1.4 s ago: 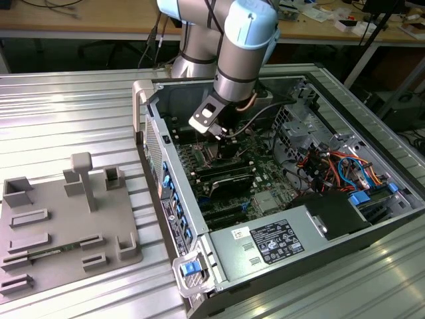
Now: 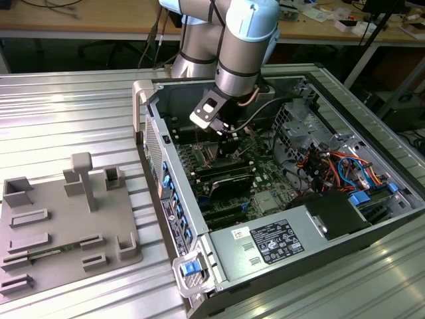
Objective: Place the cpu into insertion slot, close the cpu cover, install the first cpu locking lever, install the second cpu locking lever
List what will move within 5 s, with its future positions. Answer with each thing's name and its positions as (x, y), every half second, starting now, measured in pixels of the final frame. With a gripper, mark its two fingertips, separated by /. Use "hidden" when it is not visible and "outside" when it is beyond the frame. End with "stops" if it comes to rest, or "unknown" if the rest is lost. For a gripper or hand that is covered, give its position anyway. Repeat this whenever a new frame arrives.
gripper: (222, 154)/(216, 139) (221, 151)/(217, 143) (221, 151)/(218, 143) (222, 152)/(218, 144) (222, 152)/(218, 144) (223, 149)/(219, 142) (221, 143)/(221, 143) stops

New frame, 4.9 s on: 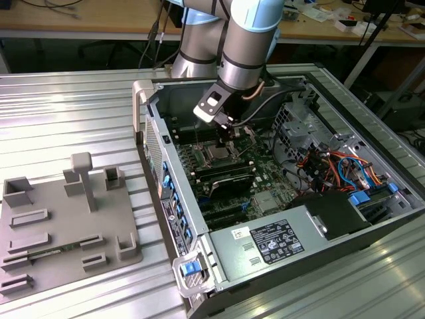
gripper: (222, 143)/(222, 143) (224, 143)/(224, 143) (224, 143)/(224, 142) (225, 141)/(225, 141) (227, 138)/(226, 138) (228, 137)/(228, 137) (230, 133)/(230, 132) (234, 129)/(234, 129) (240, 128)/(240, 128) (244, 128)/(244, 128) (244, 128)/(244, 128)

